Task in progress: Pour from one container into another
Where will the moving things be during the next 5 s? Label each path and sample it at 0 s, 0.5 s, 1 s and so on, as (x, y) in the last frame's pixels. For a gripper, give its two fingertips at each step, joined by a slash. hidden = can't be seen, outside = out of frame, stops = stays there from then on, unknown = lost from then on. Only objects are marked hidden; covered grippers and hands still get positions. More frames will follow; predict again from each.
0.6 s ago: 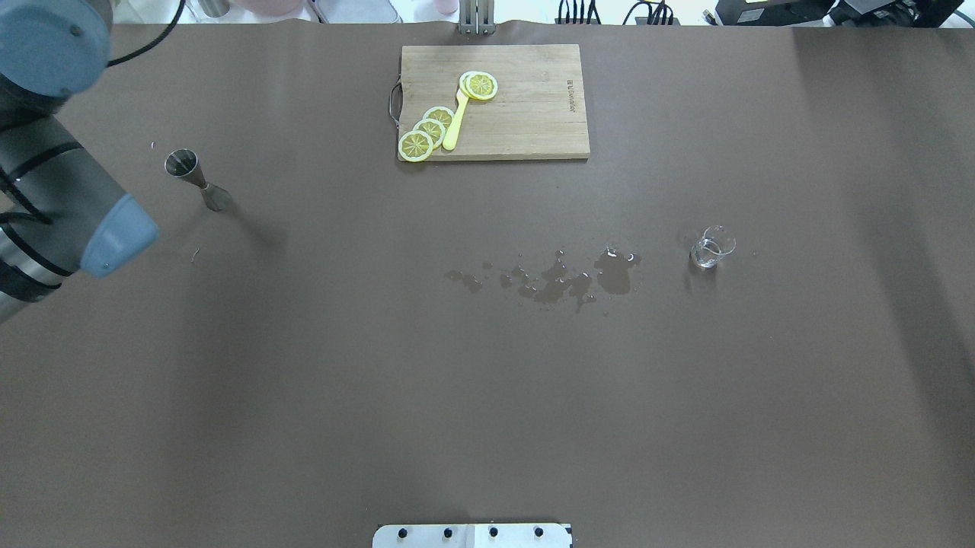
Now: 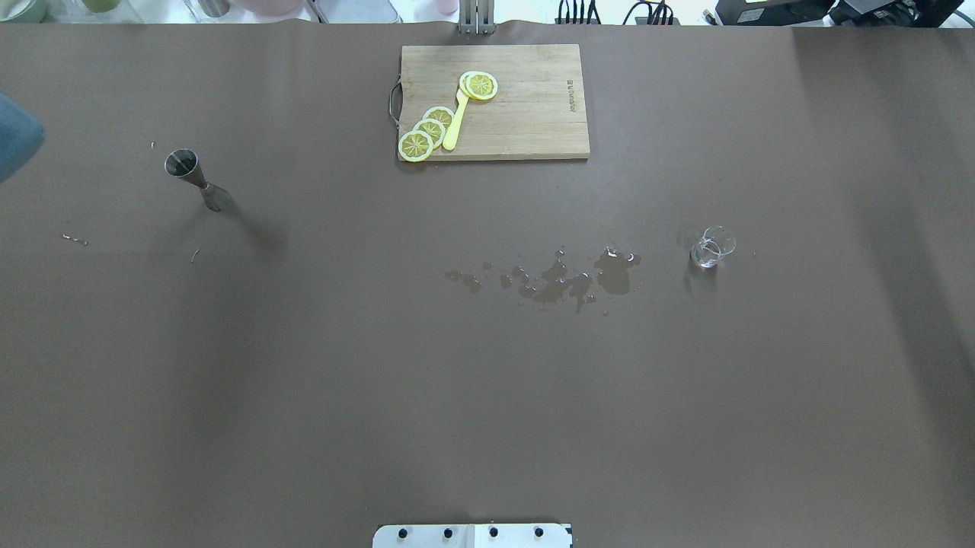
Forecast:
robot's left gripper: outside outside/(46, 0) outside outside outside outside outside outside outside stops

